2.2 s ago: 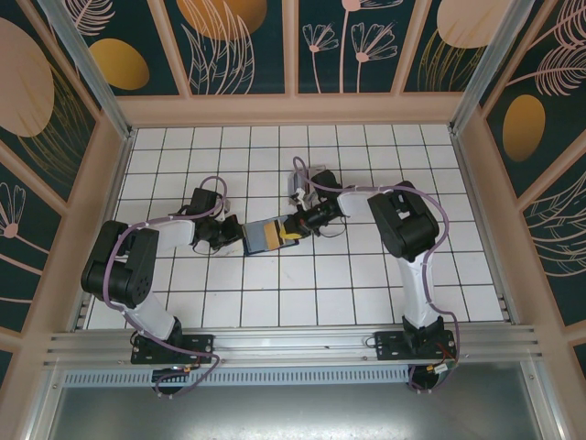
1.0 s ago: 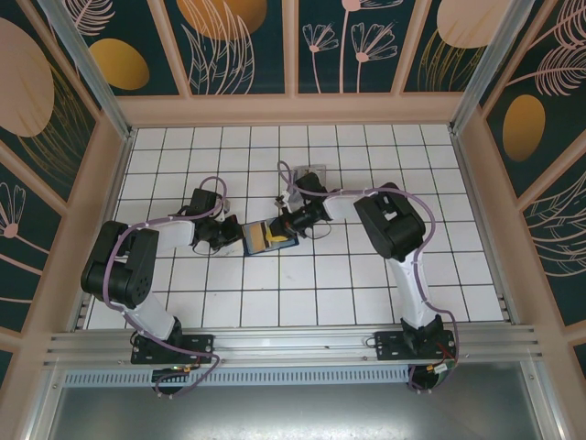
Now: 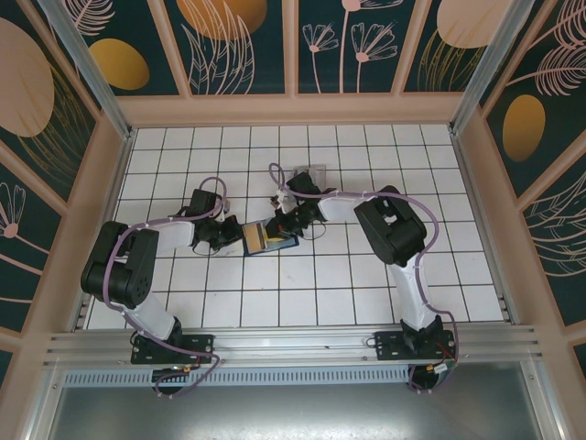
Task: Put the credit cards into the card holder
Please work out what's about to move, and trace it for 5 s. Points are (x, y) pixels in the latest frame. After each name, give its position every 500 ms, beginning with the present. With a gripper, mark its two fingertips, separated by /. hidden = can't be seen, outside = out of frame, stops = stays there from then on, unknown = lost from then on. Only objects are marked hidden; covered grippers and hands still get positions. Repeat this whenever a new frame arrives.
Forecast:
robot's left gripper: (242, 236)/(243, 235) (240, 238)/(247, 235) (239, 246)/(248, 240) (243, 245)/(252, 238) (248, 242)/(254, 237) (256, 228)/(258, 226) (255, 234)/(257, 233) (255, 234)/(257, 233) (250, 232)/(252, 231) (253, 231)/(256, 231) (258, 232)/(261, 232)
robot's right gripper: (265, 239)/(266, 239) (277, 234)/(282, 235) (292, 225)/(305, 222) (285, 234)/(298, 232) (275, 239)/(286, 238) (275, 240)/(287, 240) (275, 234)/(288, 232) (279, 237)/(293, 233) (294, 243)/(305, 241) (285, 240)/(300, 238) (273, 236)/(291, 232)

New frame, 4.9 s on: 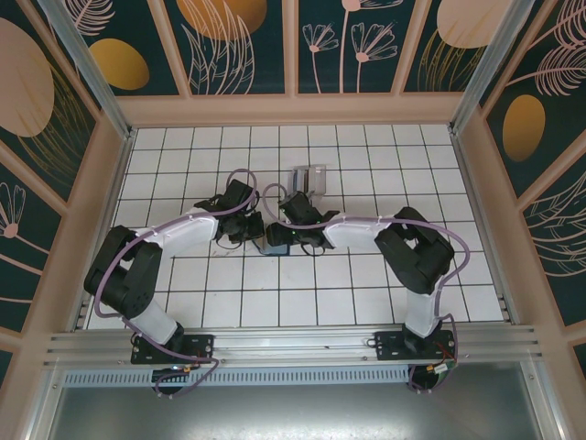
blue card holder: (271, 237) (269, 237) (268, 235) (277, 234) (285, 233) stops
robot's left gripper: (258, 232)/(260, 232) (257, 232)/(259, 231) (257, 228)/(259, 228) (268, 231)/(281, 228) (272, 230)/(287, 228) (273, 217)/(288, 217) (280, 223)/(293, 223) (272, 218)/(285, 217) (275, 218)/(286, 216) (282, 218)/(292, 217) (284, 220)/(295, 218)
robot's right gripper: (272, 235)/(291, 232) (289, 235)/(301, 233) (301, 237)/(301, 237) (290, 234)/(290, 234) (304, 238)/(304, 238) (307, 230)/(314, 232) (305, 229)/(317, 232) (295, 236)/(311, 229) (307, 224)/(316, 223) (309, 226)/(313, 226) (306, 225)/(307, 225)

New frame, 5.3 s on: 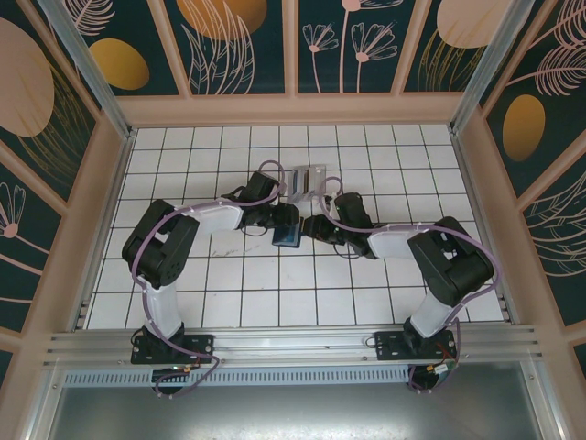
robot's left gripper: (284, 220)/(296, 218) (283, 219)/(296, 217) (275, 219)/(289, 215) (268, 215)/(275, 212) (265, 224)/(271, 222) (264, 225)/(272, 223) (264, 224)/(273, 222) (264, 224)/(273, 221) stops
robot's right gripper: (303, 227)/(311, 229) (299, 224)/(310, 226) (293, 223)/(305, 224) (290, 222)/(303, 224) (285, 224)/(300, 224) (294, 224)/(304, 225) (297, 222)/(308, 223) (291, 222)/(305, 223) (286, 219)/(298, 219) stops

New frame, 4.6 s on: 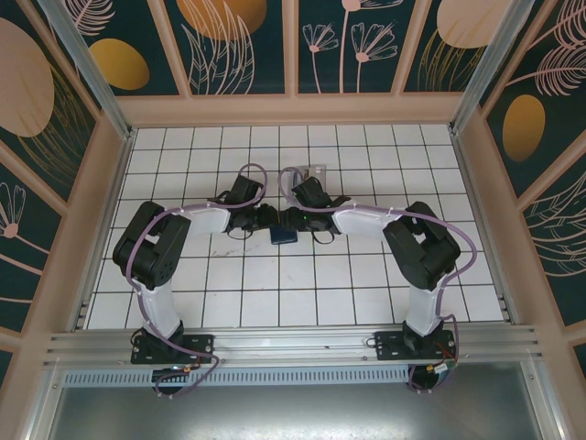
robot's right gripper: (289, 221)/(303, 221) (291, 221)/(298, 221) (289, 226)/(302, 224) (291, 222)/(300, 221) (293, 221)/(297, 220) (292, 221)/(294, 221) (286, 223)/(292, 222) (286, 223)/(291, 222) (288, 223)/(296, 222) stops

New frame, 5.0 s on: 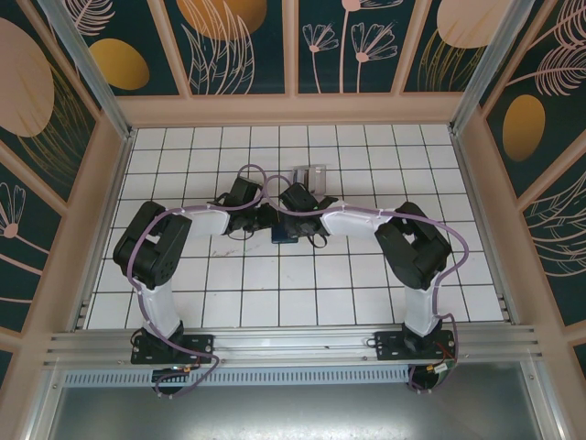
robot's left gripper: (272, 221)/(276, 220) (272, 221)/(276, 220) (272, 221)/(276, 220) (272, 221)/(276, 220) (272, 221)/(276, 220) (272, 221)/(276, 220) (272, 221)/(276, 220) (272, 221)/(276, 220) (272, 221)/(276, 220) (269, 225)/(272, 223) (266, 235)/(269, 233)
robot's right gripper: (296, 226)/(299, 226) (293, 219)/(294, 219) (290, 221)/(291, 221) stops

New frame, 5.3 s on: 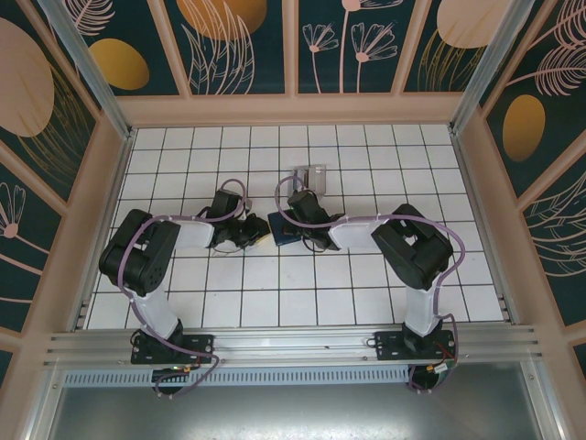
blue card holder: (285, 227) (285, 227) (285, 227) (285, 227) (285, 227) (284, 227) (282, 229) (282, 232) (283, 236) stops
robot's left gripper: (267, 234)/(270, 232) (269, 234)/(272, 231) (269, 234)/(272, 231) (269, 234)/(272, 231) (270, 233)/(272, 231) (264, 233)/(267, 231) (238, 223)/(240, 220) (235, 229)/(237, 226) (231, 236)/(235, 232) (223, 231)/(228, 227) (198, 224)/(220, 211)
robot's right gripper: (288, 219)/(289, 219) (288, 219)/(288, 219) (288, 218)/(288, 218) (288, 218)/(288, 218) (287, 219)/(287, 219) (283, 221)/(283, 221) (285, 223)/(285, 223) (276, 227)/(283, 225) (286, 208)/(288, 207) (287, 230)/(287, 230) (284, 218)/(290, 216)

